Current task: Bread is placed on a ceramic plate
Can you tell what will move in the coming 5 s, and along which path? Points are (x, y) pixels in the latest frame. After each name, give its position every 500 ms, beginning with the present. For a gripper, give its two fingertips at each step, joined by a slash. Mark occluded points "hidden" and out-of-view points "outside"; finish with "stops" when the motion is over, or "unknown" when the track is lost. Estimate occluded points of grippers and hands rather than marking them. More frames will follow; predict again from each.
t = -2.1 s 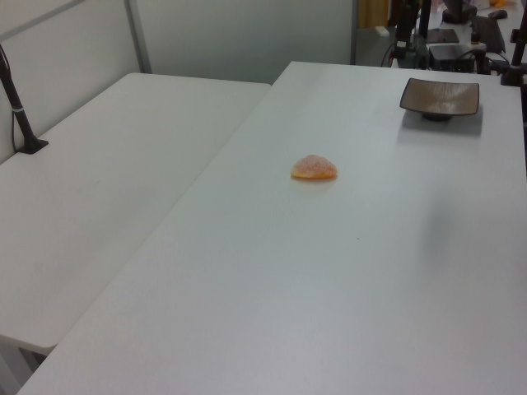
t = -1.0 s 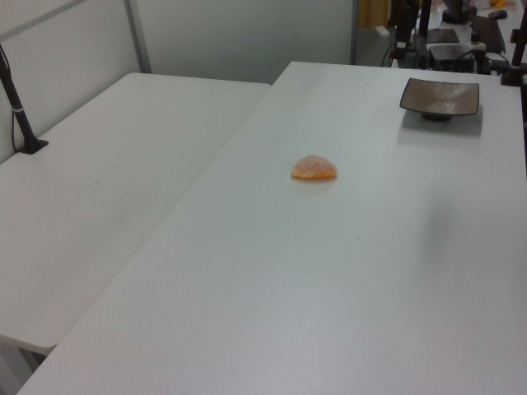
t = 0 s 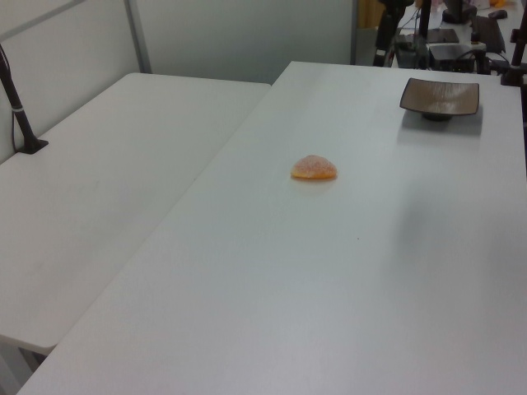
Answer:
orange bread roll: (315, 168) (315, 168) (315, 168) (315, 168) (315, 168) (315, 168) (314, 168) (313, 167) (311, 157) (313, 123) (341, 87)
gripper: (382, 52)/(377, 66) (354, 62)/(346, 77) (332, 85)/(323, 101) (324, 107)/(315, 124) (319, 135)/(312, 153) (318, 146)/(313, 167) (320, 153)/(316, 173) (318, 162)/(316, 172) (314, 157)/(313, 164) (316, 121)/(314, 128) (343, 83)/(341, 89)

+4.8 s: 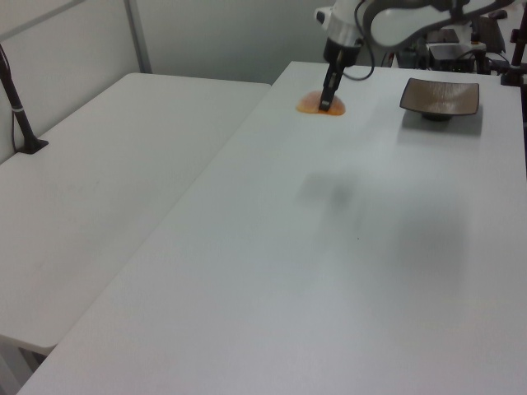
orange bread roll: (321, 105) (361, 68) (396, 53) (416, 55) (424, 73) (431, 90) (434, 100) stops
gripper: (326, 102)/(323, 109) (367, 66)/(365, 72) (401, 49)/(401, 54) (425, 53)/(426, 58) (426, 71)/(425, 77) (437, 91)/(436, 98) (439, 99)/(438, 106) (440, 92)/(438, 108) (441, 72)/(438, 88) (442, 29)/(429, 40) (436, 14)/(421, 23)

